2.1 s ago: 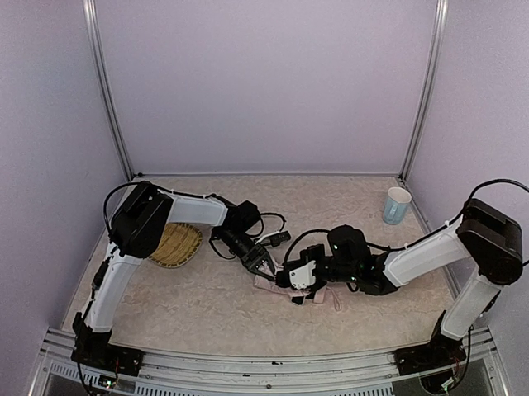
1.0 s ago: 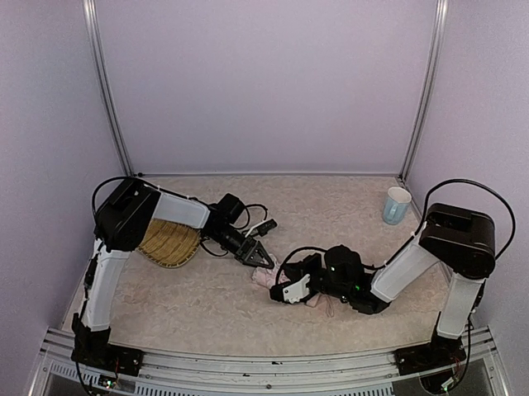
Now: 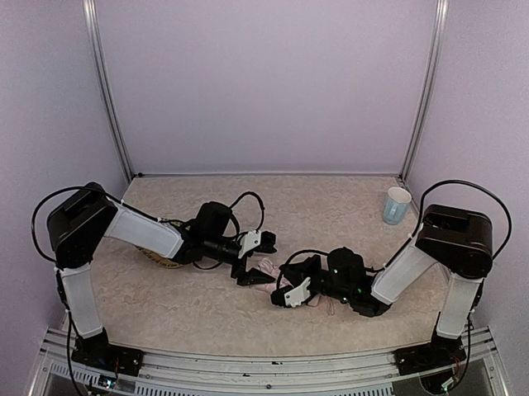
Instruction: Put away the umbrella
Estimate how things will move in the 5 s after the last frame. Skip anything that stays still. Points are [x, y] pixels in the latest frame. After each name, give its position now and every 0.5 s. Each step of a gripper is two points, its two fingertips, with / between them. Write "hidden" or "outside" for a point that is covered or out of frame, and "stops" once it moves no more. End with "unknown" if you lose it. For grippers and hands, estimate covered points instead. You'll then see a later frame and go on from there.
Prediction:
robot's left gripper: [274, 251]/[273, 279] [276, 266]/[277, 290] [279, 273]/[279, 282] [283, 275]/[283, 276] [283, 275]/[283, 275] [283, 274]/[283, 275] [283, 274]/[283, 275] [283, 274]/[283, 275] [283, 274]/[283, 275] [281, 265]/[283, 282] [276, 267]/[276, 286]
robot's right gripper: [281, 269]/[281, 269] [281, 271]/[281, 271] [281, 271]/[281, 271] [284, 270]/[284, 269] [288, 269]/[288, 255] [305, 245]/[312, 223] [300, 190]/[315, 181] [281, 257]/[291, 256] [285, 263]/[285, 263] [288, 263]/[288, 263] [289, 254]/[289, 254]

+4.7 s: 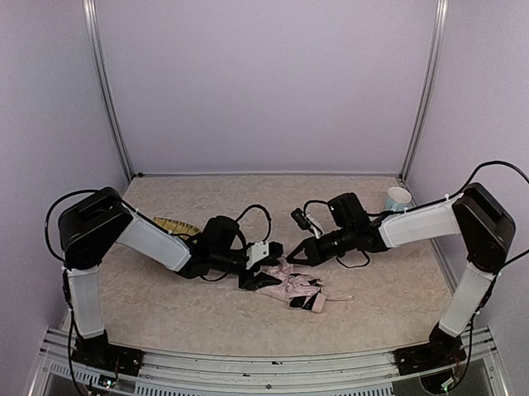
robot's left gripper: [278, 264]/[279, 282] [278, 271]/[277, 284] [280, 272]/[280, 275] [284, 273]/[284, 275] [282, 281]/[282, 282] [282, 281]/[282, 282] [281, 281]/[281, 282] [280, 278]/[280, 280] [270, 256]/[272, 275] [257, 248]/[260, 275] [241, 258]/[252, 283]
robot's right gripper: [288, 259]/[289, 259] [289, 253]/[289, 253] [288, 245]/[288, 245] [289, 258]/[289, 258] [283, 284]/[283, 284] [287, 289]/[287, 289] [288, 291]/[287, 281] [299, 299]/[297, 289] [311, 241]/[317, 231] [300, 256]/[306, 247] [318, 261]/[328, 255]

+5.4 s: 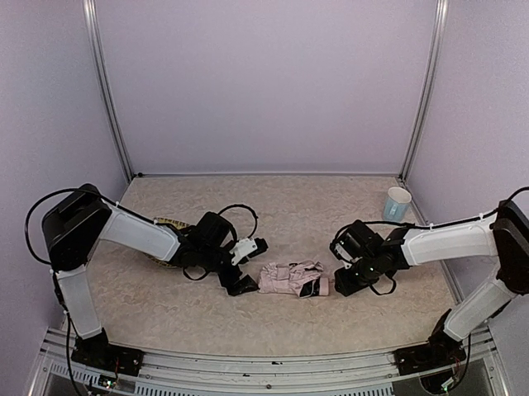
pink folding umbrella: [294, 280] [296, 278] [297, 277] [298, 276] [298, 276] [298, 276] [297, 277] [295, 278] [295, 274] [292, 271] [283, 278]
robot's left gripper: [247, 262]/[258, 288] [253, 263]/[263, 289] [236, 232]/[249, 260] [149, 184]/[180, 189] [115, 205]/[144, 197] [129, 200]/[160, 197] [140, 202]/[171, 204] [149, 200]/[179, 204] [179, 202]/[206, 215] [238, 237]/[248, 264] [265, 264]/[269, 284]
robot's right gripper: [336, 288]/[346, 284] [330, 285]/[341, 281] [360, 245]/[375, 242] [375, 212]/[398, 212] [372, 218]/[398, 215] [283, 298]/[291, 260] [293, 294]/[295, 266] [290, 292]/[292, 265] [288, 285]/[288, 273] [286, 278]/[286, 270] [275, 279]/[275, 275]

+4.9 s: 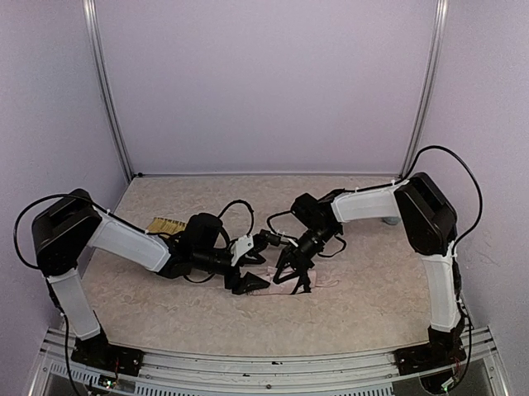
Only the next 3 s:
pink folding umbrella: [283, 281] [281, 267] [279, 259] [279, 257] stops
robot's left gripper: [264, 262]/[268, 285] [263, 262]/[265, 269] [253, 252]/[262, 265] [238, 220]/[248, 238] [140, 186]/[170, 188] [123, 202]/[152, 198] [125, 199]/[154, 196]
robot's right gripper: [275, 282]/[274, 278] [277, 259]/[278, 255] [294, 227]/[301, 224] [321, 204]/[338, 196] [368, 210]/[395, 205] [377, 212]/[405, 210] [388, 208]/[417, 209]

